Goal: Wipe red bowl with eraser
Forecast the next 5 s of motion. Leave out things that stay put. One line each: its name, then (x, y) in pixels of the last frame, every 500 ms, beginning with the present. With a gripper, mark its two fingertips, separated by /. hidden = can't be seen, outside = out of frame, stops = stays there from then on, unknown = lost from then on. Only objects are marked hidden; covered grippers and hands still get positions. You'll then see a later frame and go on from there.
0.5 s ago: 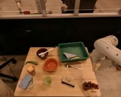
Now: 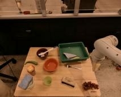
robot's right gripper: (94, 70)/(90, 57) (94, 70)/(90, 57) (94, 70)/(90, 57) (93, 73)/(89, 59) (91, 77)/(87, 63) (88, 80)/(84, 66) (86, 83)/(81, 68) (83, 85)/(79, 70) (80, 88)/(76, 73) (78, 89)/(74, 75) (76, 90)/(73, 76)

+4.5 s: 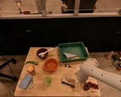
robot's right gripper: (78, 89)/(74, 75) (76, 90)/(73, 76) (75, 91)/(72, 77) (74, 91)/(72, 77) (74, 91)/(72, 77) (74, 91)/(71, 78) stops

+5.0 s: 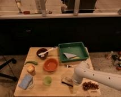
whiteboard eraser: (68, 82) (67, 81) (66, 81) (65, 80) (63, 79) (62, 79) (61, 78) (60, 77) (59, 77) (57, 76) (56, 75)
robot's right gripper: (74, 92)/(71, 78) (70, 92)/(70, 78) (68, 91)/(71, 78) (68, 91)/(71, 78) (69, 89)/(71, 80) (70, 86)/(71, 84) (70, 87)/(70, 85) (68, 86)/(69, 85) (66, 84)/(66, 83) (62, 81)/(62, 80) (60, 77)/(60, 76)

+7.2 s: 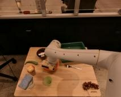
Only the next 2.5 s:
whiteboard eraser: (48, 65) (49, 65) (49, 65) (51, 65) stops
robot's right gripper: (51, 66)/(52, 66) (52, 66)/(52, 65) (52, 66)/(52, 65) (53, 66)/(54, 66) (54, 67)/(54, 66) (55, 66)/(55, 66)

